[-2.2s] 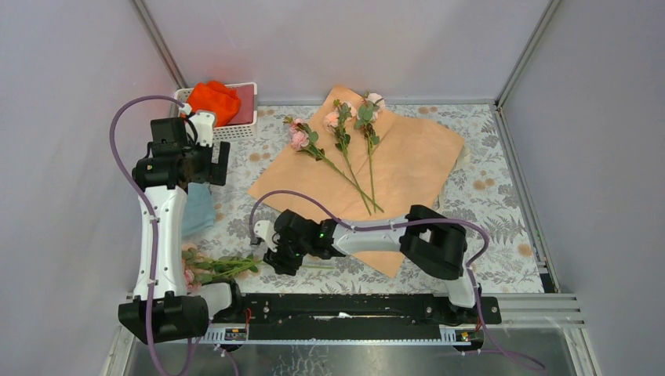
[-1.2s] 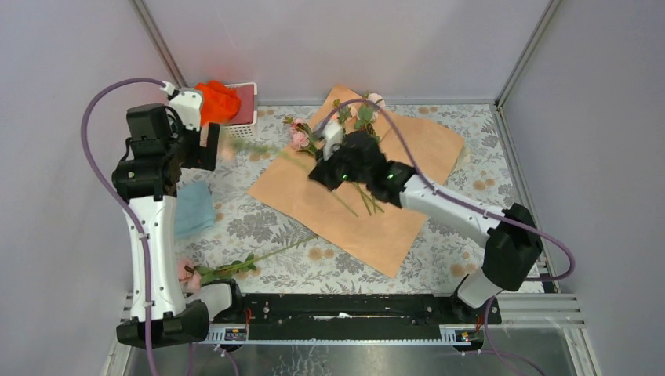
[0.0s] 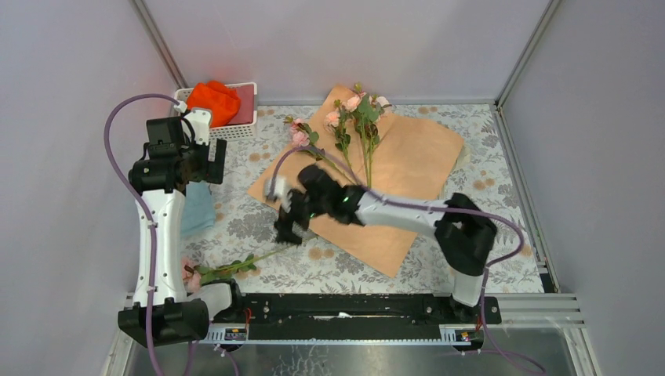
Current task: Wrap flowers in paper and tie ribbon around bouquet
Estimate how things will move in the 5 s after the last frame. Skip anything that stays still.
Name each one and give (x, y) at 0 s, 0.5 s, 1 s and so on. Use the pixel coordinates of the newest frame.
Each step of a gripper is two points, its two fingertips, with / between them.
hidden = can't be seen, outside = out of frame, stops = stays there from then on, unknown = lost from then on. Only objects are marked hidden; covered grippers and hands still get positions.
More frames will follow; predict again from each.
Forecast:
long pink rose stem: (235, 267) (235, 267) (239, 262) (314, 195) (341, 156) (347, 133) stops
robot's left gripper: (184, 165)/(219, 171) (187, 171)/(221, 176) (186, 170)/(220, 175) (168, 142)/(206, 147) (190, 154)/(223, 160) (241, 165)/(266, 176) (279, 185)/(297, 200) (277, 185)/(296, 202) (278, 186)/(295, 204) (310, 197)/(318, 219) (336, 211)/(335, 238)
robot's right gripper: (278, 238)/(281, 211) (262, 264)/(260, 247) (261, 261)/(261, 261) (312, 213)/(312, 213) (354, 142)/(354, 142) (355, 149)/(373, 147) (366, 239)/(373, 223) (386, 285)/(379, 261) (385, 267)/(384, 257) (379, 248)/(379, 248) (363, 234)/(363, 234)

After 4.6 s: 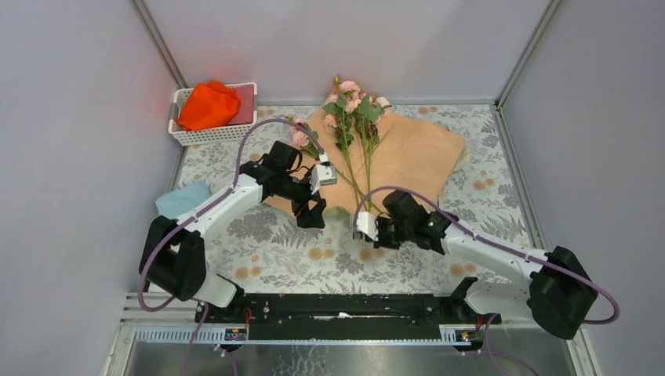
robot's left gripper: (321, 202)/(326, 225) (337, 205)/(336, 232) (331, 203)/(326, 232) (331, 199)/(333, 226) (332, 219)/(332, 219) (319, 214)/(319, 214) (317, 213)/(317, 213) (307, 187)/(317, 197) (289, 142)/(308, 137) (313, 140)/(313, 140) (324, 142)/(335, 140)
robot's right gripper: (373, 241)/(373, 241) (365, 233)/(365, 233) (362, 235)/(362, 235) (362, 234)/(362, 234) (355, 239)/(354, 224) (364, 241)/(367, 215) (364, 234)/(366, 223) (359, 208)/(359, 208) stops

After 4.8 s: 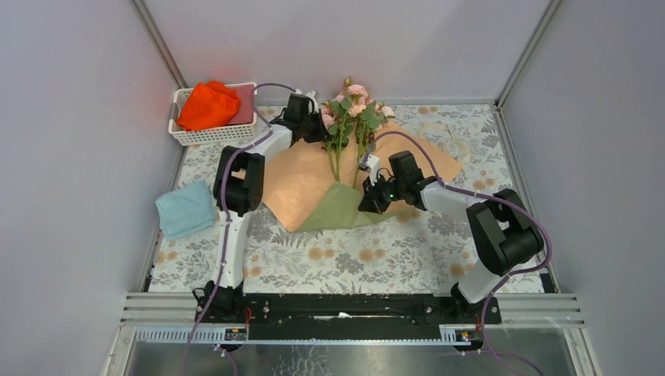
robot's left gripper: (326, 136)/(326, 136) (305, 134)/(325, 137) (321, 180)/(335, 196) (330, 202)/(330, 202) (329, 199)/(329, 199) (317, 186)/(328, 198) (338, 184)/(341, 189) (328, 207)/(331, 211) (326, 207)/(329, 211) (289, 212)/(292, 216) (329, 181)/(333, 187)
robot's right gripper: (359, 208)/(359, 208) (363, 201)/(363, 201) (370, 195)/(370, 195) (373, 195)/(375, 194) (390, 203)/(390, 203) (397, 204)/(397, 204) (396, 203)/(396, 203) (407, 188)/(409, 188) (377, 211)/(377, 211) (393, 213)/(393, 213) (396, 213)/(396, 213)

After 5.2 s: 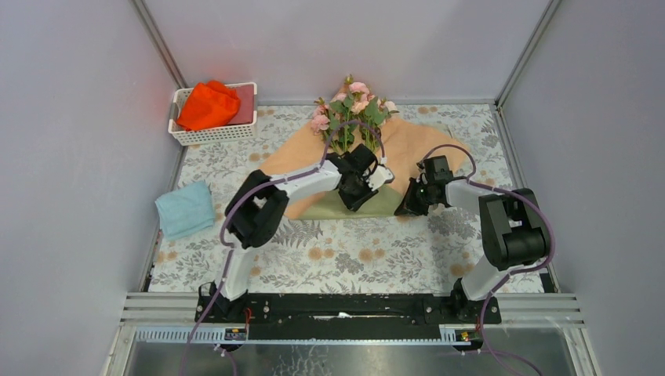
orange and green wrapping paper: (355, 163) (358, 165) (359, 165) (358, 165) (356, 165) (356, 164) (355, 164) (355, 163) (352, 162) (344, 161) (332, 162)
robot's left gripper: (352, 203)/(355, 208) (343, 208)/(346, 214) (344, 209)/(347, 214) (348, 202)/(353, 209) (362, 196)/(368, 205) (362, 197)/(368, 206) (358, 193)/(366, 203) (323, 180)/(339, 192) (338, 197)/(338, 197) (338, 191)/(338, 191) (338, 190)/(338, 190)
robot's right gripper: (397, 213)/(397, 213) (448, 203)/(448, 203) (402, 214)/(413, 226) (407, 212)/(407, 212) (405, 207)/(405, 207) (388, 204)/(398, 213) (396, 203)/(396, 203) (398, 197)/(398, 197) (399, 194)/(399, 194) (396, 194)/(396, 194) (360, 189)/(360, 189)

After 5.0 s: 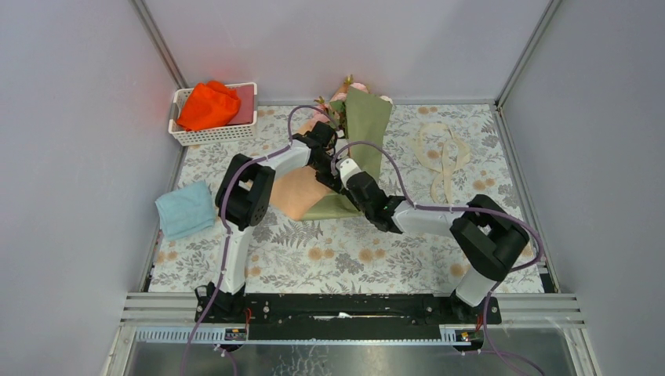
orange and green wrapping paper: (331, 162) (327, 162) (324, 162) (324, 164) (324, 166) (321, 169) (319, 170) (319, 170) (323, 173) (327, 176) (328, 177)
leafy pink rose stem: hidden hidden (361, 140) (361, 141) (359, 141) (351, 142) (349, 143) (349, 143) (353, 147) (359, 152) (361, 154)
robot's left gripper: (338, 190)/(338, 190) (326, 180)/(338, 185) (311, 151)/(327, 152) (335, 169)/(335, 169) (328, 172)/(328, 172) (327, 173)/(327, 173) (327, 176)/(327, 176) (327, 176)/(327, 176) (326, 176)/(326, 176) (320, 173)/(332, 176) (350, 204)/(350, 204)
robot's right gripper: (359, 189)/(359, 189) (348, 199)/(348, 199) (346, 200)/(346, 200) (346, 201)/(348, 199) (336, 202)/(344, 194) (368, 200)/(368, 200) (361, 168)/(361, 168) (376, 186)/(379, 186) (368, 199)/(370, 200) (369, 220)/(369, 220) (370, 220)/(370, 220)

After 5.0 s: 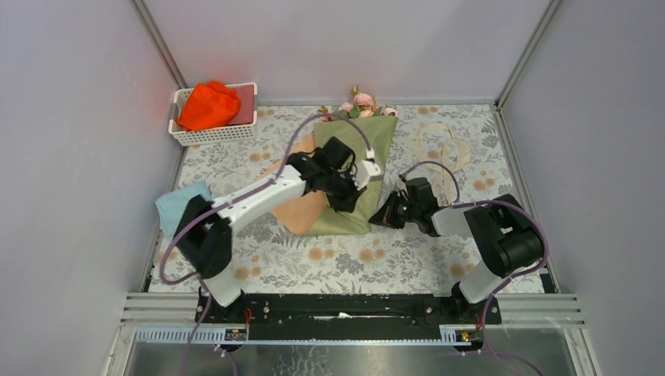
orange and green wrapping paper: (328, 177) (328, 178) (328, 178) (328, 178) (328, 177) (328, 177) (328, 177) (329, 177) (332, 176) (341, 170) (363, 163)
pink flower stem with buds: (335, 157) (335, 157) (335, 157) (335, 157) (335, 157) (335, 157) (335, 157) (335, 157) (335, 156) (340, 153) (350, 149)
robot's left gripper: (351, 208)/(351, 208) (329, 233)/(329, 233) (320, 241)/(320, 241) (307, 241)/(307, 241) (289, 209)/(293, 216) (229, 185)/(251, 173) (254, 182)/(266, 172) (266, 196)/(277, 185) (280, 198)/(286, 193) (299, 166)/(299, 166) (360, 147)/(360, 147)

